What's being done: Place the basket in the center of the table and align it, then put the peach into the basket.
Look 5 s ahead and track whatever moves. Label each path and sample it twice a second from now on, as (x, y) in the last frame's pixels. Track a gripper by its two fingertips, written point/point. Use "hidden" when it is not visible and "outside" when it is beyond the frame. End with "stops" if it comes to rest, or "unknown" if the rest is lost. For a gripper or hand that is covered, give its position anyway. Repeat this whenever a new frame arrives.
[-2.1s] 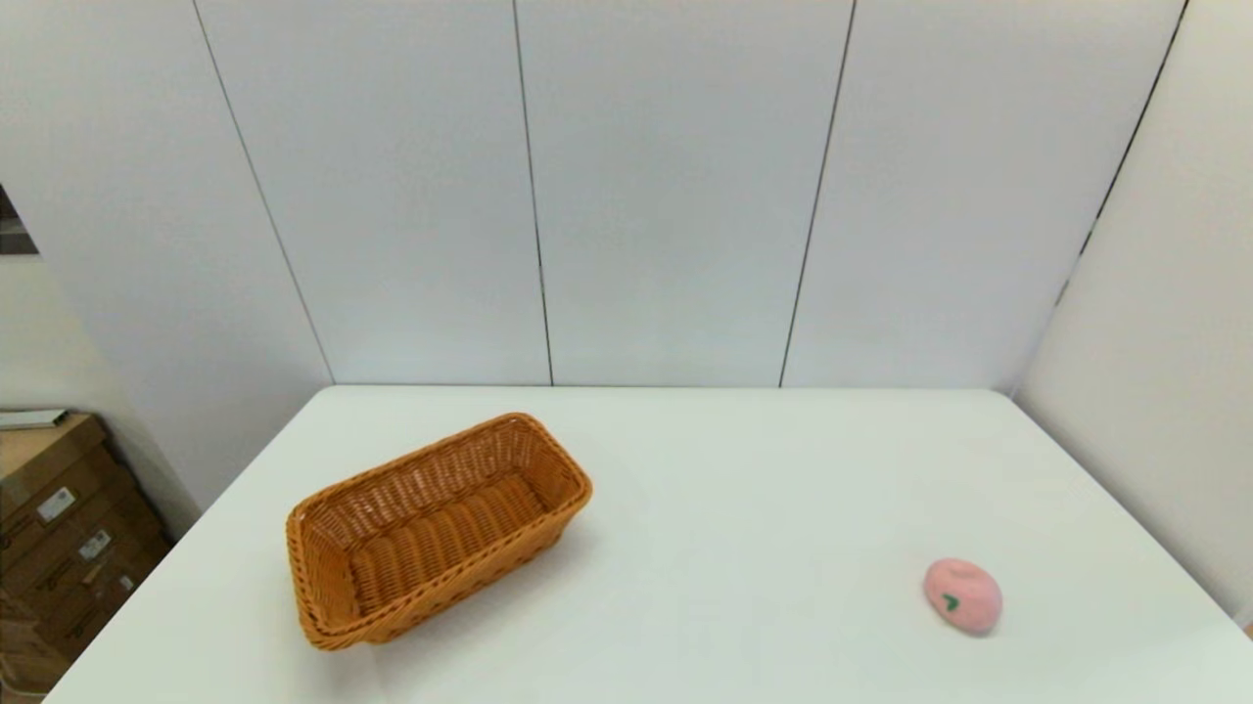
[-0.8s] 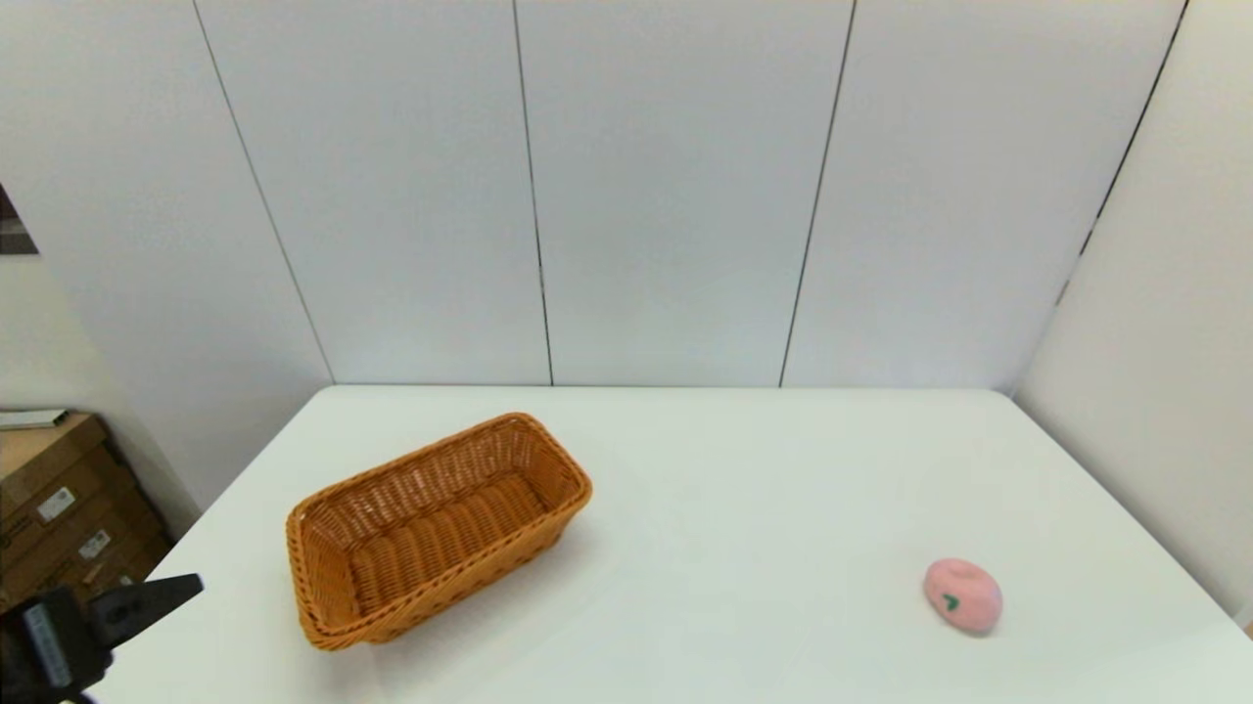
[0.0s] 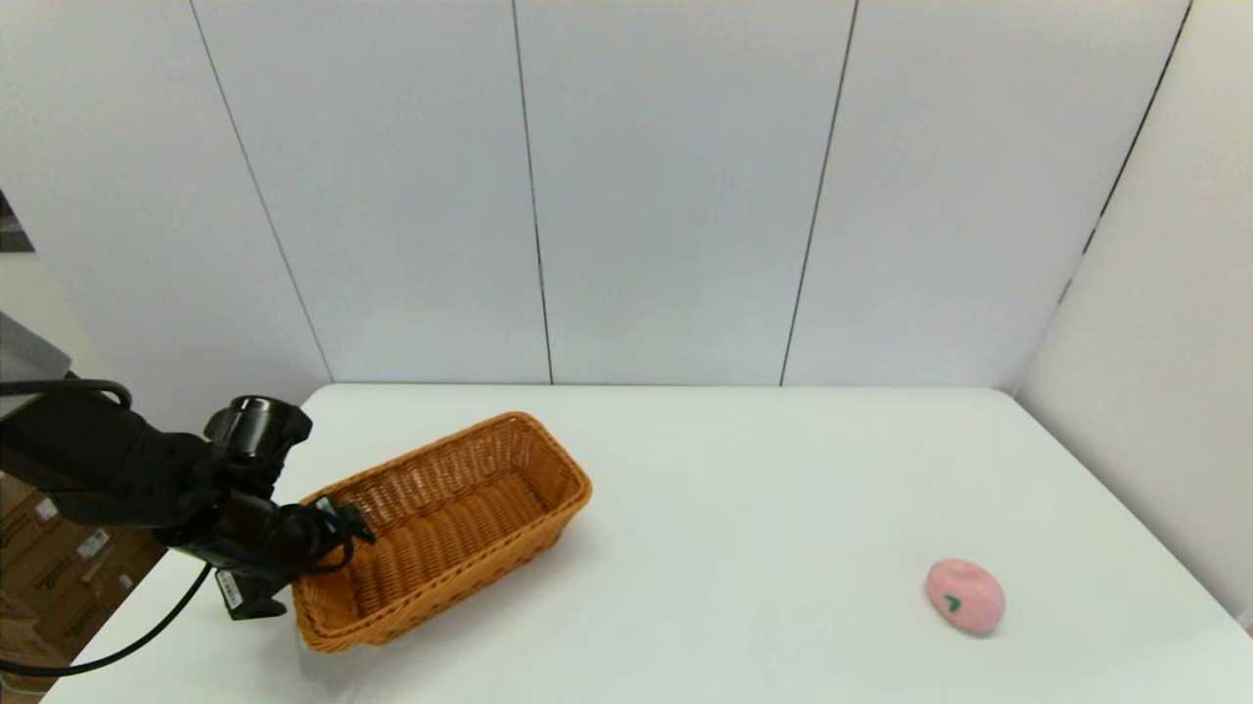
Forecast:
brown wicker basket: (439, 530) (442, 528) (514, 508) (603, 484) (665, 519) (677, 548) (668, 562) (671, 556) (674, 551) (678, 548) (684, 548)
left gripper: (374, 538)/(286, 610) (354, 556)/(314, 584) (406, 529)/(377, 545) (476, 491)/(450, 503) (536, 508)/(513, 519) (559, 525)/(538, 535) (559, 535)/(537, 545) (562, 532)/(541, 542) (566, 530)/(546, 540) (570, 527)/(550, 537) (576, 526)/(552, 537)

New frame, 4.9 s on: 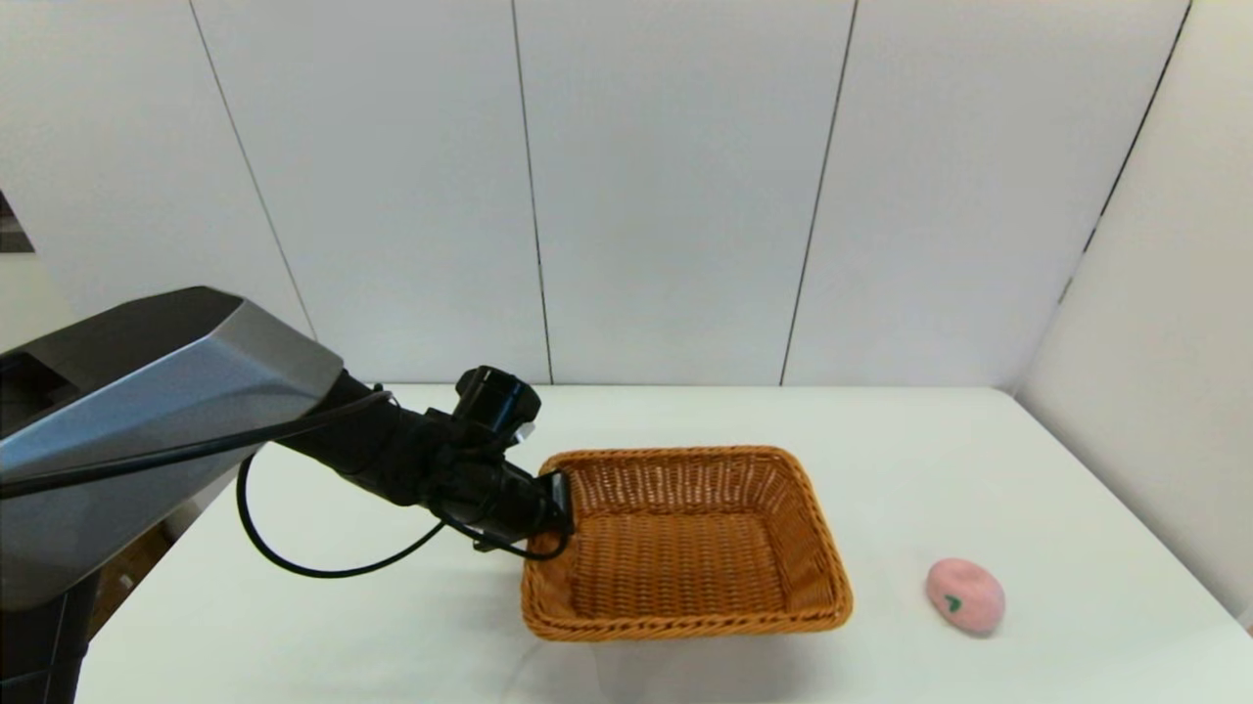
left gripper: (574, 526)/(554, 536) (582, 525)/(547, 539) (590, 523)/(541, 543) (591, 498)/(531, 523) (566, 413)/(500, 445) (313, 342)/(244, 387) (65, 356)/(0, 407) outside outside outside outside

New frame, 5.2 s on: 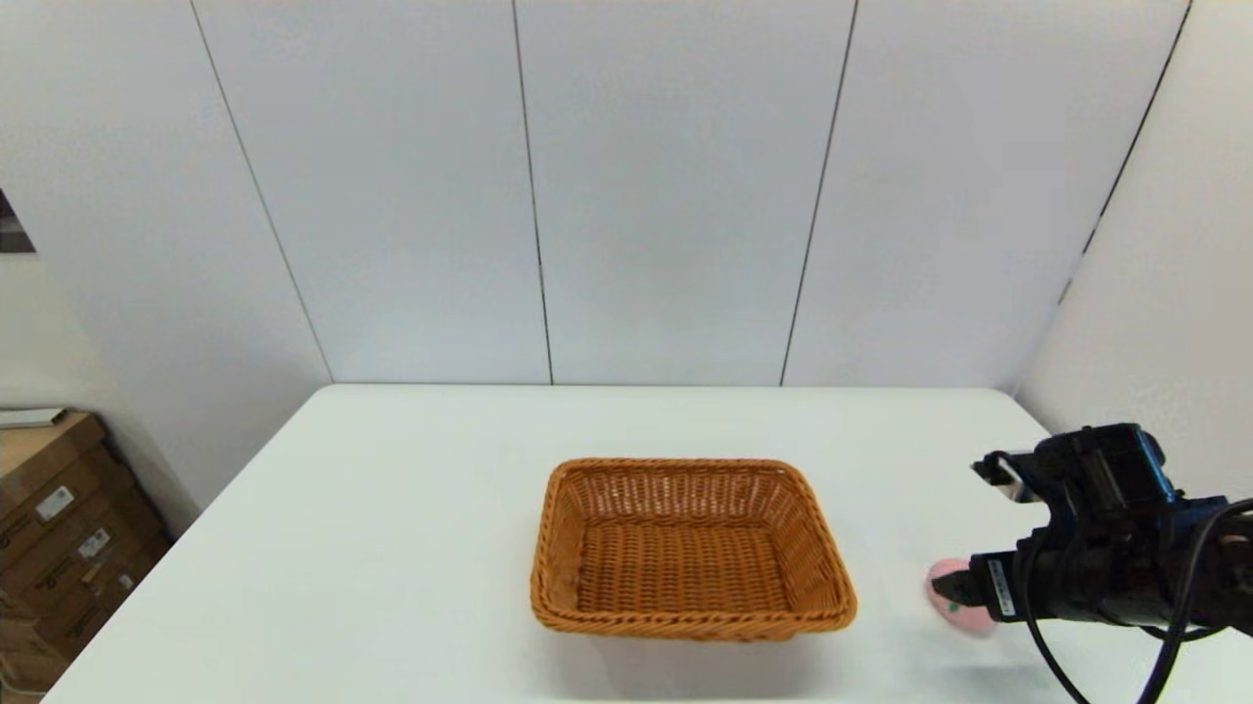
pink peach: (963, 594) (961, 595) (959, 596) (958, 586) (950, 524) (841, 524) (746, 533) (694, 565) (709, 586) stops
right gripper: (930, 585)/(987, 557) (947, 594)/(982, 565) (963, 602)/(977, 573) (965, 589)/(979, 564) (965, 524)/(977, 506) (849, 516)/(869, 503) (747, 516)/(771, 504) (686, 535)/(710, 514) (696, 514)/(755, 475) (879, 457)/(969, 420) (1137, 514)/(1249, 485)

